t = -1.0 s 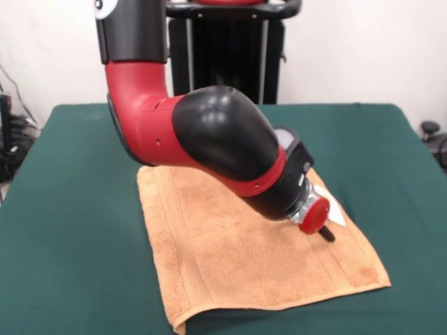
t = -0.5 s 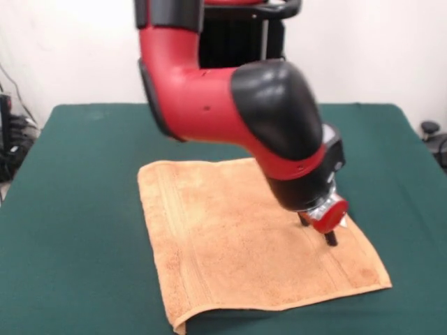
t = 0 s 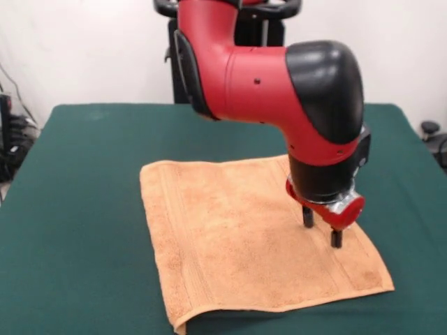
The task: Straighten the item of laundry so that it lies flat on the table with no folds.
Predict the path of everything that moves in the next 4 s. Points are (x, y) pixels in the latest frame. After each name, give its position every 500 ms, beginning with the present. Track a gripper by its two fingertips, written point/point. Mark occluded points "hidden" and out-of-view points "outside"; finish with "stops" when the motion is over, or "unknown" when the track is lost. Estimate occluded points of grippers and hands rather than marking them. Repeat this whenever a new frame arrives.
gripper: (331, 248)/(311, 232) (333, 249)/(310, 234) (333, 250)/(309, 235) (331, 250)/(329, 249) stops

